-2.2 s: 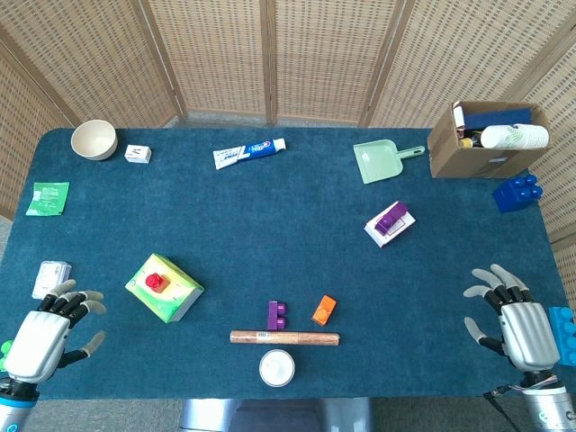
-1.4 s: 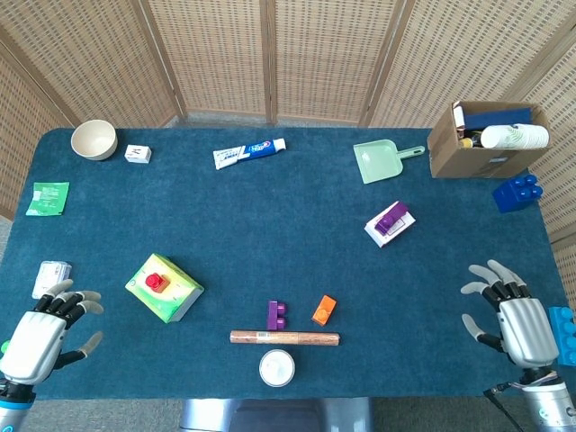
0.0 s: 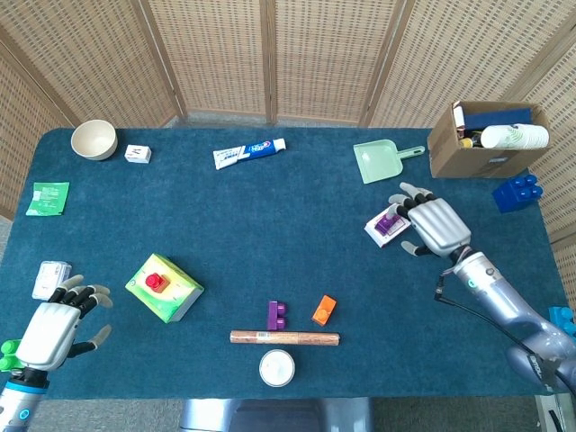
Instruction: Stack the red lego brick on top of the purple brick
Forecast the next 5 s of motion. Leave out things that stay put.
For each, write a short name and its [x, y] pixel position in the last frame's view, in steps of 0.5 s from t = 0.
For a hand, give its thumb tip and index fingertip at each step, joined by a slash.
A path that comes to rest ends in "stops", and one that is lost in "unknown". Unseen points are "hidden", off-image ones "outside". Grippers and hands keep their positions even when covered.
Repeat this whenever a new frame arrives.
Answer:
purple lego brick: [392, 218] [392, 218] [392, 218] [392, 218] [392, 218] [392, 218] [392, 218] [393, 219] [390, 220] [378, 221] [353, 229]
right robot hand: [403, 244]/[388, 216] [399, 238]/[382, 212] [398, 237]/[378, 211] [397, 235]/[376, 210] [393, 233]/[372, 210] [392, 232]/[371, 211] [395, 231]/[375, 210] [397, 230]/[377, 210] [395, 230]/[375, 210] [385, 232]/[364, 212] [360, 241]/[337, 221]

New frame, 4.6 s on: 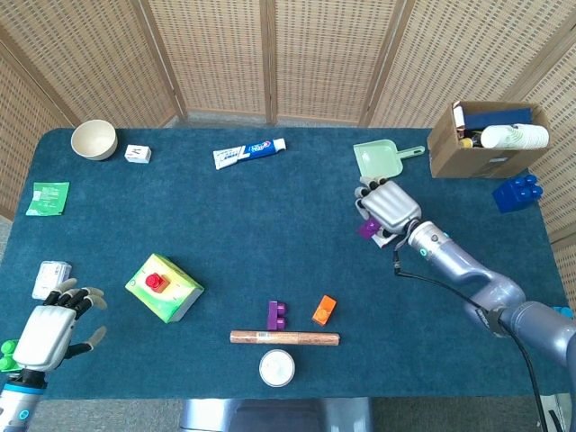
purple lego brick: [375, 221] [348, 232] [323, 236] [306, 235] [296, 235] [300, 232] stops
left robot hand: [104, 328]/[106, 308] [101, 330]/[103, 308] [98, 331]/[99, 309] [93, 331]/[94, 311] [86, 332]/[86, 311] [86, 332]/[86, 311] [84, 330]/[84, 309] [85, 325]/[87, 298] [88, 320]/[91, 288] [94, 314]/[102, 279] [116, 307]/[127, 269]
right robot hand: [383, 232]/[362, 212] [354, 243]/[331, 223] [329, 248]/[306, 227] [311, 246]/[289, 226] [302, 245]/[279, 226] [303, 243]/[280, 222] [308, 242]/[276, 210] [335, 231]/[308, 191] [379, 234]/[362, 190] [430, 269]/[423, 226] [456, 287]/[454, 244]

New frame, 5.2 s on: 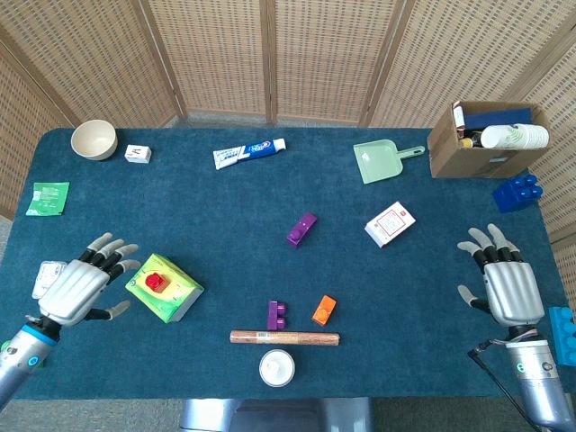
red lego brick: [157, 283] [157, 283] [157, 283] [157, 283] [157, 283] [157, 283] [157, 283] [157, 283] [157, 280] [167, 263] [197, 249]
left robot hand: [128, 303]/[140, 266] [147, 299]/[159, 263] [153, 297]/[165, 263] [153, 296]/[168, 262] [150, 299]/[170, 265] [145, 300]/[165, 266] [148, 297]/[167, 267] [150, 293]/[163, 270] [152, 288]/[161, 269] [163, 272]/[171, 252] [192, 259]/[201, 239]
right robot hand: [461, 288]/[459, 246] [466, 287]/[466, 245] [470, 287]/[471, 245] [472, 287]/[474, 245] [474, 287]/[476, 246] [476, 288]/[479, 247] [479, 290]/[483, 248] [486, 293]/[491, 250] [487, 294]/[492, 253] [483, 298]/[488, 257] [478, 302]/[480, 262]

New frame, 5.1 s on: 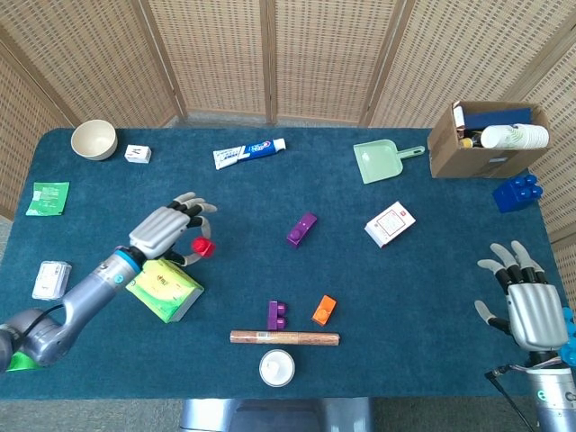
red lego brick: [203, 247] [244, 241] [267, 237] [283, 235] [286, 233] [292, 233] [297, 233] stops
left robot hand: [198, 257]/[207, 237] [240, 250]/[248, 231] [263, 246]/[271, 228] [277, 244]/[286, 226] [281, 241]/[289, 224] [288, 241]/[296, 223] [292, 241]/[301, 223] [293, 239]/[301, 222] [294, 238]/[301, 220] [294, 239]/[302, 221] [294, 240]/[306, 217]
right robot hand: [477, 302]/[479, 263] [489, 305]/[491, 265] [496, 305]/[499, 266] [501, 306]/[507, 266] [503, 305]/[509, 266] [504, 307]/[511, 267] [507, 308]/[515, 269] [509, 308]/[516, 269] [510, 309]/[517, 269] [512, 310]/[519, 271] [514, 312]/[521, 272]

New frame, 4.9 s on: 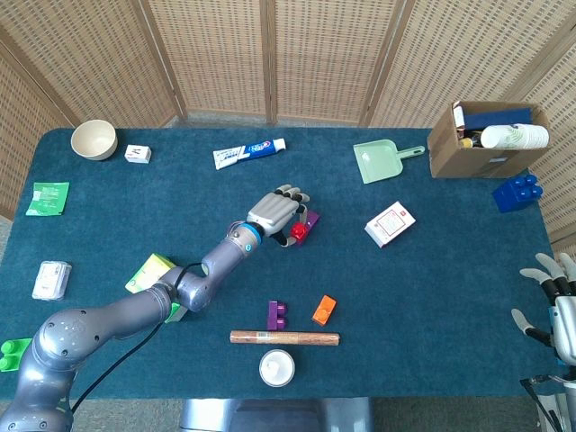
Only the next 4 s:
left robot hand: [294, 239]/[302, 222] [295, 240]/[315, 199] [296, 237]/[315, 198] [303, 244]/[309, 210] [304, 252]/[307, 217] [306, 251]/[309, 214] [297, 242]/[302, 202] [210, 254]/[212, 209] [108, 290]/[102, 237]
right robot hand: [514, 311]/[521, 272] [515, 312]/[522, 273] [514, 313]/[521, 274] [511, 313]/[519, 274] [512, 313]/[520, 274] [514, 314]/[522, 274] [517, 308]/[525, 269] [500, 300]/[504, 261] [484, 300]/[483, 262]

